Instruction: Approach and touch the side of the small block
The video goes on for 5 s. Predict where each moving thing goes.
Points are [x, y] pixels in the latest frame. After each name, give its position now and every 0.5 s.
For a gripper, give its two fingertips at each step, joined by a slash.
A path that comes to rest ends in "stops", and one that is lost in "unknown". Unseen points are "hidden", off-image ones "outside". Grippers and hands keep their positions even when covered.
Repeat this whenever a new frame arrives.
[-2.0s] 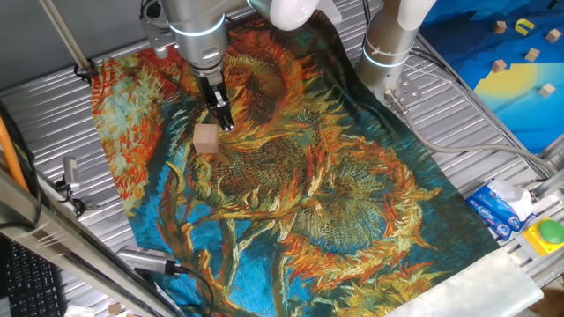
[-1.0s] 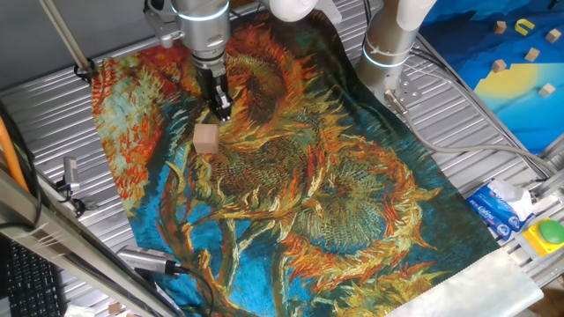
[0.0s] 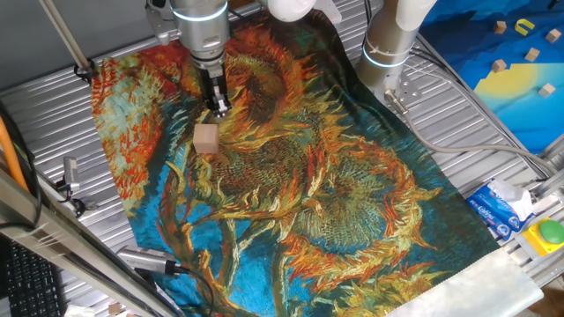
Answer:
black robot gripper: [220, 117]/[219, 114] [221, 118]/[219, 115] [221, 119]/[219, 116] [221, 124]/[219, 121] [221, 128]/[219, 126] [215, 132]/[213, 129] [206, 134]/[204, 131] [206, 133]/[204, 130] [210, 130]/[208, 128] stops

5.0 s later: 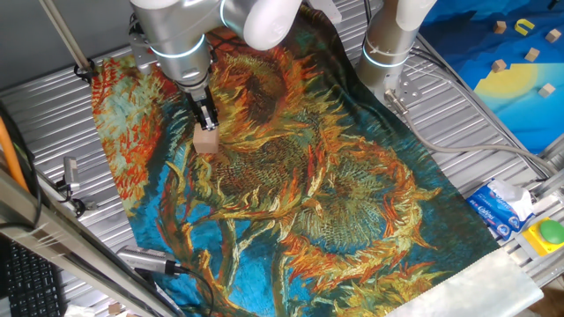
black robot gripper: [211, 129]/[209, 127] [211, 129]/[209, 127] [211, 129]/[209, 127] [210, 129]/[208, 127] [210, 129]/[208, 127] [209, 129]/[207, 127] [210, 129]/[208, 127] [209, 134]/[208, 131] [211, 139]/[210, 137] stops

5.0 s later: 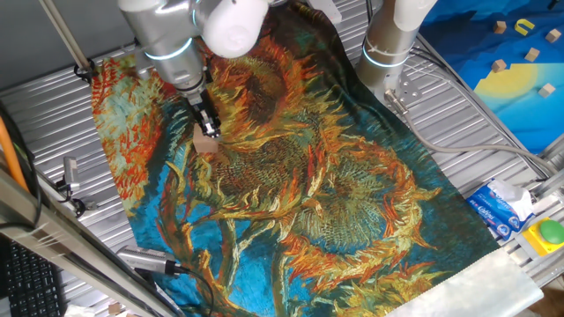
small wooden block: [206, 137] [206, 137] [206, 137] [206, 137] [206, 137] [206, 137] [206, 137] [204, 138] [199, 138] [195, 138] [193, 138]
black robot gripper: [214, 137]/[212, 134] [220, 138]/[218, 135] [224, 141]/[222, 138] [220, 138]/[218, 135] [212, 125]/[210, 122] [211, 120]/[209, 118] [215, 129]/[213, 127] [212, 129]/[210, 127] [206, 125]/[204, 122] [200, 120]/[198, 117] [201, 117]/[200, 114]

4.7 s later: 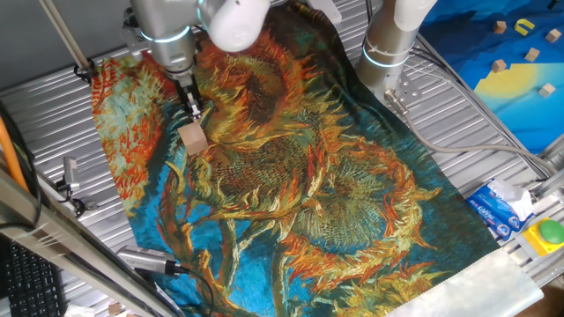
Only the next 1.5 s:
black robot gripper: [197, 118]/[196, 115] [204, 117]/[202, 114] [210, 116]/[208, 113] [211, 115]/[210, 113]

